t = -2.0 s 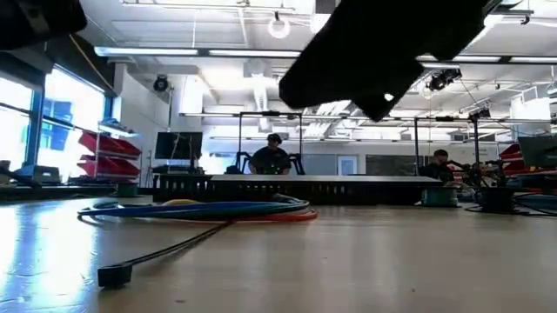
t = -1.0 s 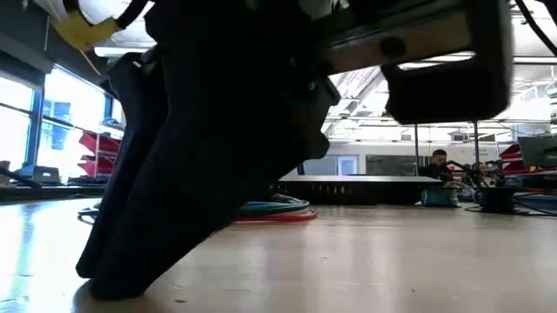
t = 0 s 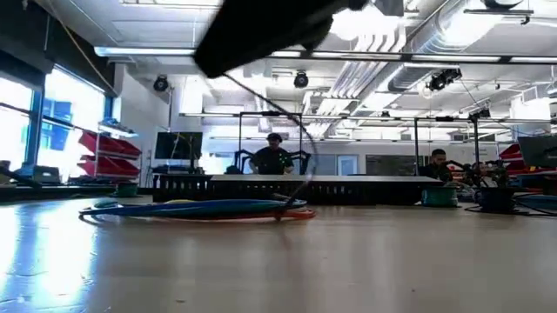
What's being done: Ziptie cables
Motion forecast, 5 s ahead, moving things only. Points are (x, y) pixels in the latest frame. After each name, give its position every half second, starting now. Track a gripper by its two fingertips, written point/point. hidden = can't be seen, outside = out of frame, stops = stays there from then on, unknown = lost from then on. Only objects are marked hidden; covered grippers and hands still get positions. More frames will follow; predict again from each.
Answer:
black zip tie: (294, 139) (285, 131) (277, 123) (277, 132) (275, 143) (283, 156) (291, 170) (301, 167) (313, 160) (314, 165) (310, 167)
bundle of coloured cables: (198, 210) (197, 210) (197, 210) (197, 210) (197, 210) (197, 210) (198, 210) (223, 211) (235, 211) stops
left gripper: outside outside (280, 54)/(273, 59) (285, 82)/(278, 83) (284, 75)/(275, 75) (292, 97)/(284, 98) (300, 119)/(292, 121) (312, 110)/(303, 111) (329, 99)/(320, 100) (328, 109)/(318, 110) (322, 115)/(313, 115)
right gripper: (209, 73)/(198, 61) (249, 52)/(238, 43) (289, 30)/(278, 24) (287, 23)/(279, 17) (316, 33)/(308, 28) (308, 118)/(300, 114) (299, 203)/(292, 201) (354, 167)/(341, 161) (374, 68)/(350, 50) (338, 75)/(323, 62) (312, 82)/(305, 74)

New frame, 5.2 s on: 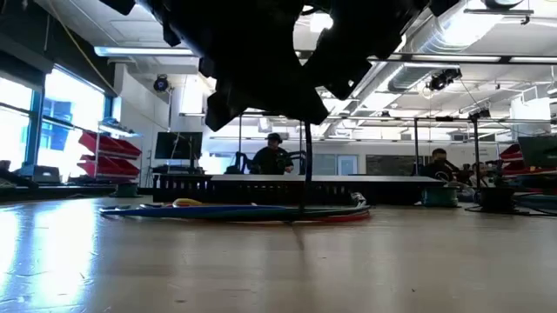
black zip tie: (308, 169) (307, 168) (305, 168) (303, 168) (304, 168) (304, 169) (302, 169) (299, 172) (294, 177) (292, 182) (291, 184)
left gripper: (320, 118)/(311, 118) (316, 112)/(306, 120) (314, 111)/(303, 123) (311, 113)/(300, 123) (307, 111)/(297, 121) (310, 116)/(299, 126) (309, 117)/(300, 125) (304, 122)/(297, 127) (299, 133)/(293, 138) (300, 141)/(293, 145) (300, 146)/(293, 150)
right gripper: (306, 83)/(300, 77) (308, 90)/(302, 85) (308, 94)/(301, 89) (305, 96)/(299, 92) (304, 101)/(298, 95) (303, 100)/(298, 95) (302, 96)/(296, 90) (301, 98)/(295, 85) (302, 124)/(295, 104) (303, 170)/(293, 159) (302, 198)/(291, 191)

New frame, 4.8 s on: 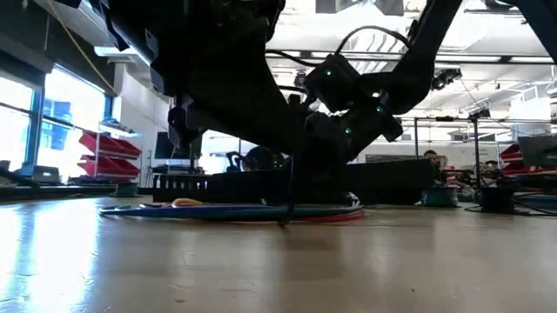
black zip tie: (291, 184) (290, 184) (297, 182) (302, 180) (306, 180) (309, 178) (308, 174) (307, 171) (307, 163) (308, 156) (307, 158)
left gripper: (300, 146)/(293, 150) (300, 147)/(293, 150) (305, 139)/(298, 143) (309, 132)/(302, 136) (313, 124)/(306, 129) (316, 119)/(309, 125) (318, 118)/(312, 123) (320, 116)/(314, 122) (320, 107)/(317, 112) (320, 97)/(318, 103) (320, 103)/(318, 109)
right gripper: (303, 198)/(292, 191) (301, 198)/(289, 190) (291, 191)/(283, 184) (290, 184)/(284, 178) (293, 179)/(287, 173) (295, 172)/(290, 166) (296, 164)/(291, 158) (298, 155)/(292, 149) (294, 148)/(290, 142) (288, 145)/(285, 138) (287, 141)/(283, 134)

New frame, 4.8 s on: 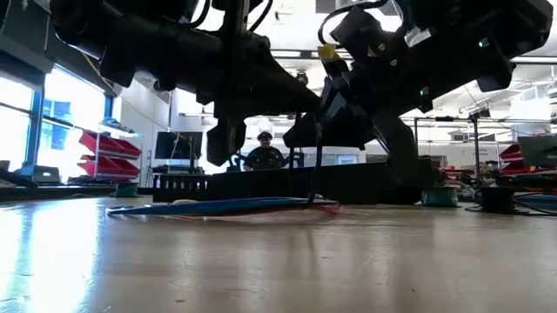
black zip tie: (307, 159) (306, 157) (305, 155) (305, 153) (304, 151) (303, 152) (304, 153) (303, 153) (303, 151) stops
left gripper: (320, 103)/(318, 109) (320, 103)/(318, 109) (320, 100)/(317, 106) (319, 96)/(317, 102) (320, 92)/(317, 98) (316, 98)/(313, 104) (319, 97)/(316, 103) (316, 99)/(314, 105) (316, 97)/(313, 103) (321, 87)/(318, 94) (319, 90)/(316, 97)
right gripper: (288, 145)/(285, 138) (284, 134)/(280, 127) (285, 134)/(281, 127) (286, 137)/(282, 129) (287, 136)/(283, 129) (286, 131)/(281, 124) (287, 135)/(283, 128) (287, 133)/(283, 125) (286, 130)/(282, 122) (288, 138)/(283, 130) (282, 132)/(278, 124)

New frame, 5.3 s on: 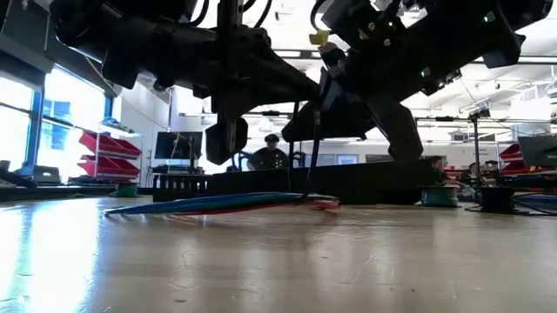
black zip tie: (305, 150) (303, 149) (304, 149) (304, 146) (302, 139) (299, 133) (294, 129) (291, 129) (291, 140) (292, 150) (292, 151)
left gripper: (320, 90)/(318, 96) (319, 90)/(317, 96) (320, 90)/(317, 96) (321, 87)/(318, 93) (321, 80)/(319, 86) (317, 78)/(315, 85) (305, 83)/(304, 91) (298, 90)/(297, 99) (299, 97)/(297, 106) (300, 100)/(297, 109) (301, 101)/(298, 109)
right gripper: (287, 140)/(283, 132) (284, 136)/(279, 128) (286, 138)/(282, 130) (287, 135)/(282, 127) (286, 127)/(282, 119) (285, 118)/(280, 109) (282, 105)/(279, 97) (281, 96)/(278, 88) (283, 110)/(279, 103) (284, 132)/(279, 123) (282, 143)/(274, 132)

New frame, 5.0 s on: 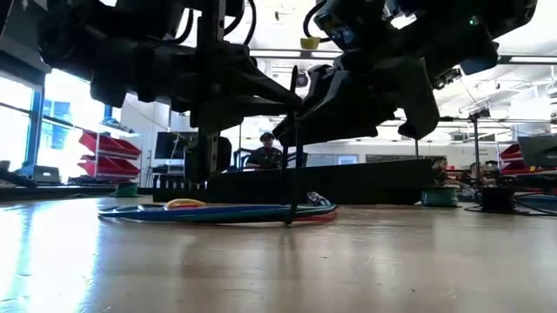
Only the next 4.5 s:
black zip tie: (292, 151) (292, 150) (286, 150) (276, 155) (272, 163) (269, 168) (269, 170) (270, 168) (272, 162) (274, 156)
left gripper: (301, 101)/(298, 109) (301, 101)/(298, 109) (288, 110)/(285, 118) (292, 116)/(289, 123) (284, 133)/(281, 142) (283, 137)/(280, 146) (284, 139)/(280, 148) (288, 119)/(283, 135) (288, 93)/(290, 114) (287, 80)/(295, 97)
right gripper: (282, 143)/(274, 132) (280, 139)/(273, 131) (284, 124)/(279, 116) (300, 137)/(293, 124) (351, 78)/(341, 4) (316, 125)/(291, 61) (296, 143)/(275, 105) (302, 129)/(291, 114) (307, 113)/(300, 104) (304, 102)/(297, 94)

